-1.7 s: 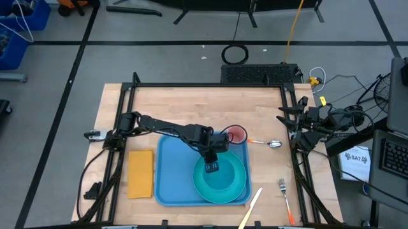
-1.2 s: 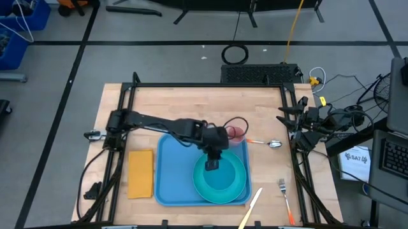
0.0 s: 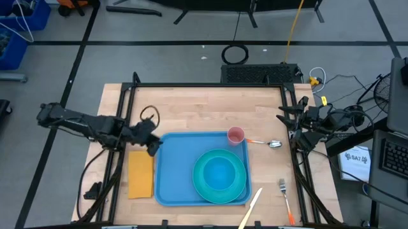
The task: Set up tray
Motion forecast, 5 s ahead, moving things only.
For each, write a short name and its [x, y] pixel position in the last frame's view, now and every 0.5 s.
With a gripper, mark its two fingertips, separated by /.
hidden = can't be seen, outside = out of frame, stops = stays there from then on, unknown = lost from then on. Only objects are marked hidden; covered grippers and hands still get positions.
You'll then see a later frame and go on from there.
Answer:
robot's left gripper: [161, 139]/[163, 142] [148, 140]/[151, 143] [148, 136]/[151, 139] [150, 135]/[152, 138] [151, 136]/[153, 139] [149, 150]/[152, 152] [132, 169]/[138, 170] [132, 171]/[137, 171] [143, 161]/[144, 161] [137, 164]/[137, 164] [136, 166]/[136, 166]
robot's right gripper: [277, 115]/[279, 108] [283, 113]/[285, 105] [275, 119]/[276, 112] [261, 137]/[261, 129] [258, 126]/[260, 120] stops

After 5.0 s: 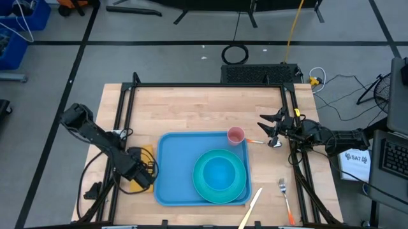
robot's left gripper: [136, 166]/[136, 166] [137, 164]/[143, 164] [133, 174]/[144, 174] [128, 182]/[140, 182] [131, 185]/[139, 185] [139, 183]/[143, 183] [138, 182]/[142, 182] [135, 177]/[139, 177] [127, 186]/[129, 186] [133, 188]/[137, 189] [134, 189]/[142, 190]

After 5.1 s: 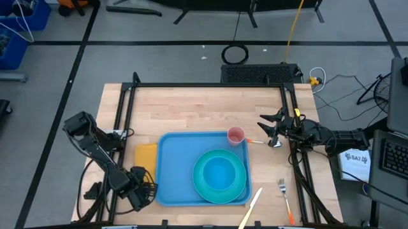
folded yellow napkin: [145, 168] [145, 168] [145, 168] [146, 164] [149, 157] [152, 149] [170, 132] [182, 131] [180, 147] [178, 159] [177, 162]
robot's left gripper: [137, 188]/[145, 189] [141, 186]/[147, 188] [139, 187]/[145, 188] [143, 183]/[143, 183] [141, 169]/[141, 169] [152, 148]/[152, 148] [173, 123]/[173, 123] [180, 131]/[180, 131] [178, 157]/[178, 157] [169, 183]/[169, 183] [167, 185]/[168, 185]

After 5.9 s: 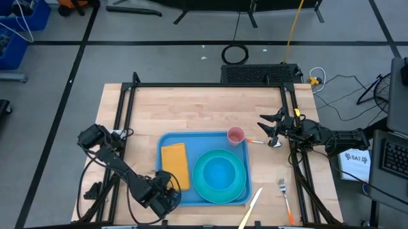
fork with orange handle: [286, 202] [286, 202] [286, 202] [286, 202] [286, 202] [286, 202] [286, 202] [286, 201] [285, 200] [282, 197] [273, 181]
robot's left gripper: [163, 185]/[173, 190] [171, 173]/[181, 184] [159, 117]/[169, 129] [168, 117]/[171, 129] [169, 115]/[171, 127] [168, 113]/[171, 123] stops
robot's right gripper: [257, 123]/[259, 117] [257, 123]/[259, 117] [257, 123]/[259, 117] [257, 123]/[260, 117] [263, 121]/[263, 116] [254, 144]/[255, 142] [267, 188]/[271, 187] [280, 193]/[282, 193] [282, 189]/[282, 189] [276, 176]/[276, 176] [270, 161]/[270, 161]

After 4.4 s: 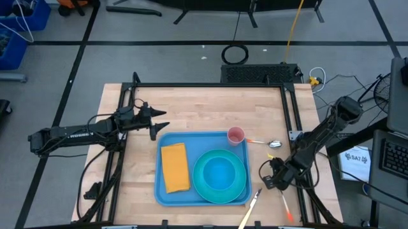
fork with orange handle: [284, 200] [275, 184] [269, 174] [270, 172] [270, 172] [272, 172] [270, 171] [261, 165] [253, 160] [250, 156] [253, 157]
robot's right gripper: [278, 180]/[278, 180] [271, 164]/[271, 164] [265, 160]/[266, 160] [270, 166]/[273, 165] [270, 156]/[273, 155] [266, 158]/[269, 158] [266, 154]/[268, 154] [261, 147]/[261, 147] [255, 144]/[255, 144] [254, 139]/[254, 139] [254, 143]/[254, 143]

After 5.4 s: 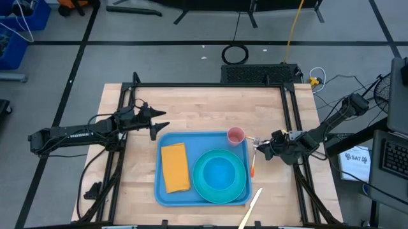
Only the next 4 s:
fork with orange handle: [254, 157] [254, 157] [254, 157] [254, 158] [252, 158] [248, 153] [237, 147] [220, 141] [203, 136]
robot's left gripper: [167, 113]/[170, 122] [167, 113]/[170, 122] [167, 113]/[170, 122] [167, 113]/[170, 122] [167, 113]/[170, 122] [167, 113]/[170, 122] [168, 111]/[169, 119] [175, 116]/[173, 125] [194, 130]/[192, 140]
robot's right gripper: [257, 147]/[260, 145] [256, 140]/[261, 137] [253, 140]/[258, 138] [253, 142]/[254, 141] [250, 139]/[250, 139] [249, 132]/[249, 132] [231, 124]/[231, 124] [200, 125]/[200, 125] [195, 113]/[195, 113]

